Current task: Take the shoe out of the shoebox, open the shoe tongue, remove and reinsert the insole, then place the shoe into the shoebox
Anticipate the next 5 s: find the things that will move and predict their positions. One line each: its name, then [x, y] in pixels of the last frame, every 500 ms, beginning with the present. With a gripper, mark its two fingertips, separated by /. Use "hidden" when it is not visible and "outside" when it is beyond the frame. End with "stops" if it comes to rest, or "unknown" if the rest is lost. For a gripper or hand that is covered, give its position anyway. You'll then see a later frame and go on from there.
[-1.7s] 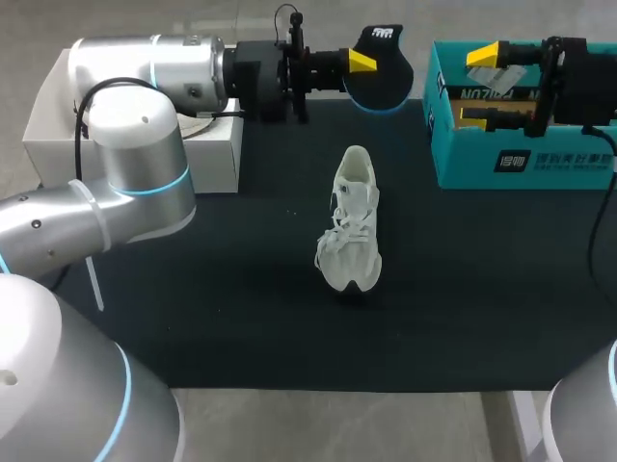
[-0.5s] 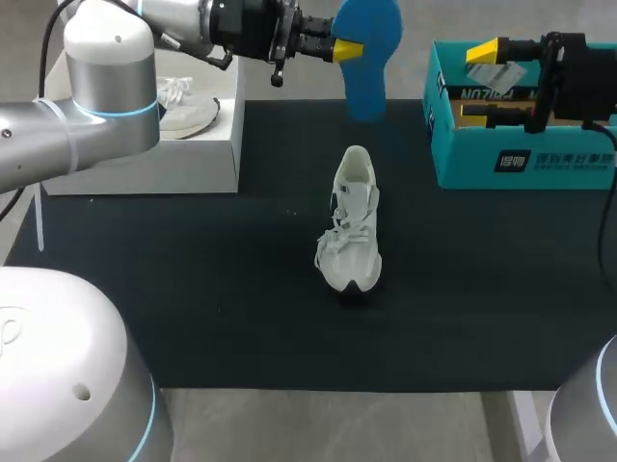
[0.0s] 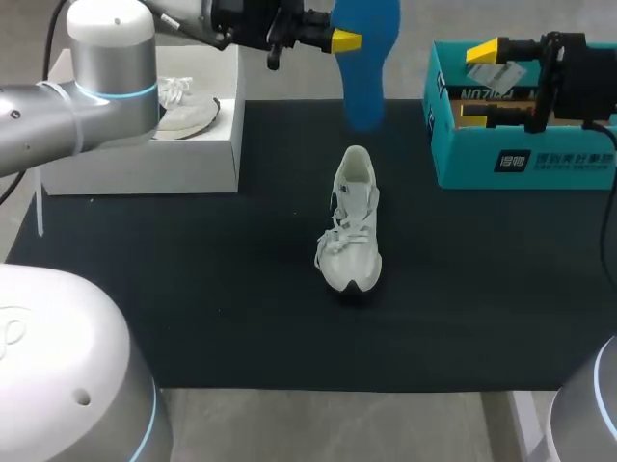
black and blue insole: [365, 50] [356, 63] [354, 67] [351, 66] [347, 70] [346, 77] [350, 86] [351, 93] [350, 93] [343, 86] [340, 93]
robot's left gripper: [361, 39]/[361, 40] [352, 40]/[351, 41] [352, 40]/[352, 40] [351, 37]/[351, 36] [343, 45]/[343, 44] [345, 51]/[344, 49] [346, 59]/[346, 57] [355, 64]/[355, 62] [351, 66]/[351, 64] [341, 62]/[341, 60] [338, 67]/[339, 65]
robot's right gripper: [466, 59]/[461, 108] [466, 59]/[461, 108] [466, 60]/[460, 108] [466, 59]/[461, 108] [466, 59]/[461, 108] [466, 59]/[461, 108] [466, 59]/[461, 108] [466, 59]/[461, 108] [448, 48]/[458, 97] [430, 15]/[452, 67] outside/[444, 34]

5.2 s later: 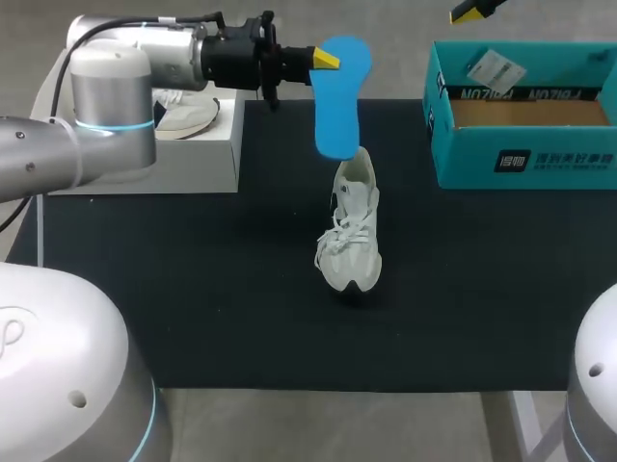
robot's right gripper: outside/[446, 18] outside/[438, 10] [347, 2]/[409, 16] [327, 21]/[391, 28] [324, 24]/[388, 29] [314, 30]/[377, 33] [316, 31]/[379, 35] [317, 31]/[380, 35] [316, 32]/[379, 36] [317, 32]/[380, 36] [331, 10]/[394, 24]

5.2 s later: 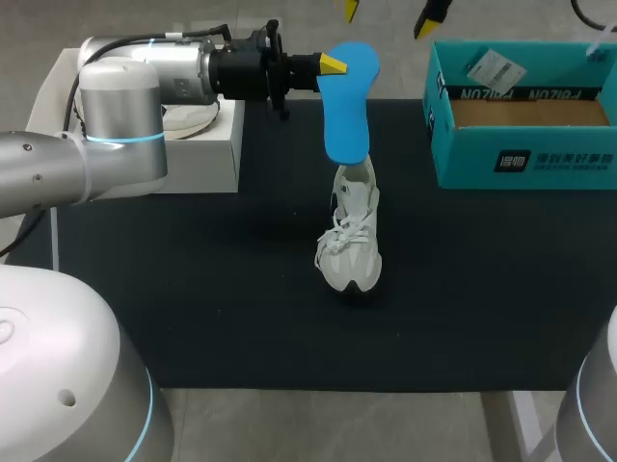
black and blue insole: [347, 101] [347, 101] [347, 101] [347, 101] [348, 102] [349, 101] [348, 84] [348, 64] [349, 50] [343, 39] [343, 40]
robot's left gripper: [346, 74]/[345, 72] [346, 74]/[346, 72] [346, 74]/[346, 72] [346, 74]/[346, 72] [346, 74]/[346, 72] [348, 77]/[348, 75] [345, 56]/[345, 55] [343, 52]/[343, 52] [344, 41]/[344, 42] [340, 38]/[340, 40] [338, 49]/[338, 51]
robot's right gripper: [350, 20]/[410, 38] [399, 28]/[448, 54] [437, 36]/[467, 78] [445, 34]/[451, 81] [444, 46]/[444, 93] stops

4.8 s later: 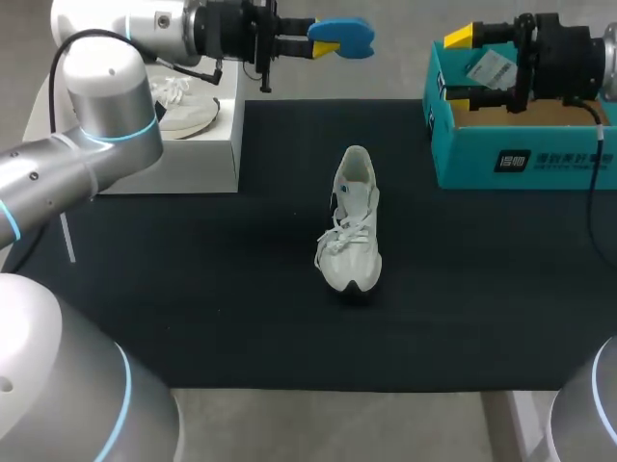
black and blue insole: [342, 37] [344, 45] [356, 53] [372, 64] [391, 58] [400, 57] [399, 55] [401, 44] [402, 33] [402, 15] [396, 2]
robot's left gripper: [340, 40]/[340, 42] [341, 50]/[341, 52] [352, 61]/[352, 63] [367, 71]/[367, 73] [391, 64]/[391, 65] [398, 65]/[398, 67] [395, 65]/[395, 71] [355, 38]/[350, 79] [282, 39]/[270, 87] [221, 49]/[201, 92] [209, 45]/[186, 88]
robot's right gripper: [444, 46]/[444, 93] [444, 46]/[444, 93] [441, 40]/[441, 87] [422, 48]/[423, 84] [402, 57]/[403, 77] [403, 64]/[403, 74] [402, 69]/[402, 72] [414, 63]/[414, 65] [413, 53]/[413, 55] [410, 13]/[410, 14] [398, 2]/[398, 3]

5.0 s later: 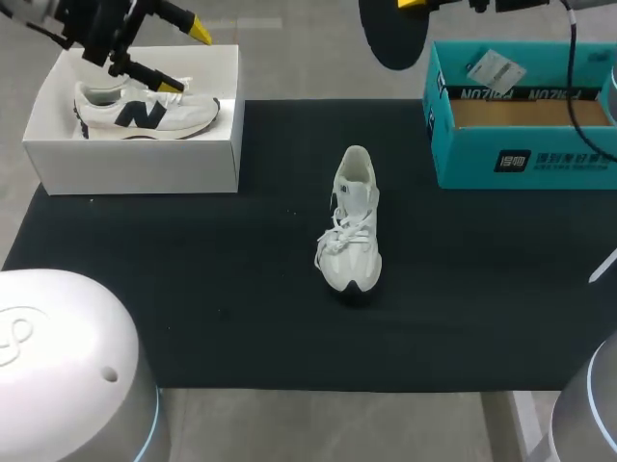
black and blue insole: [396, 2] [392, 2] [392, 2] [389, 5] [371, 20] [359, 42] [358, 47] [359, 64] [359, 84] [359, 97] [357, 100]
robot's right gripper: [398, 2]/[398, 3] [395, 2]/[395, 4] [395, 2]/[395, 3] [396, 2]/[396, 3] [377, 36]/[378, 37] [362, 70]/[363, 70] [362, 70]/[363, 70] [361, 99]/[361, 99] [357, 116]/[358, 116] [359, 124]/[360, 124] [358, 127]/[358, 127]

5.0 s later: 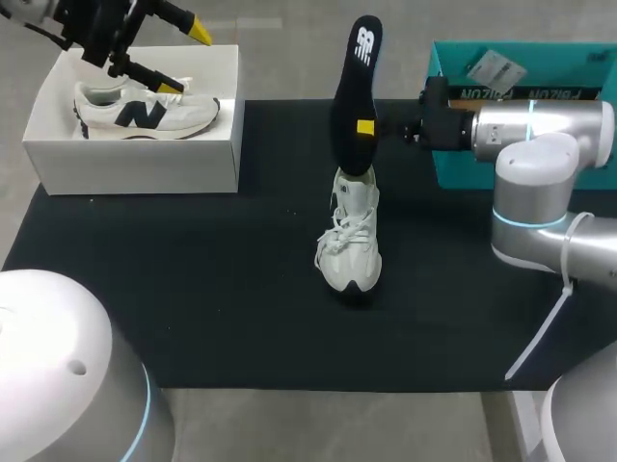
black and blue insole: [357, 100] [358, 107] [356, 120] [353, 135] [354, 145] [357, 154] [358, 160] [358, 162] [357, 165] [357, 175] [359, 177]
robot's right gripper: [358, 127]/[358, 127] [360, 134]/[360, 133] [360, 143]/[360, 143] [354, 159]/[355, 159] [353, 176]/[354, 175] [356, 181]/[357, 180] [355, 158]/[361, 155] [360, 148]/[360, 148] [358, 161]/[359, 160] [355, 179]/[356, 179] [359, 160]/[365, 154]

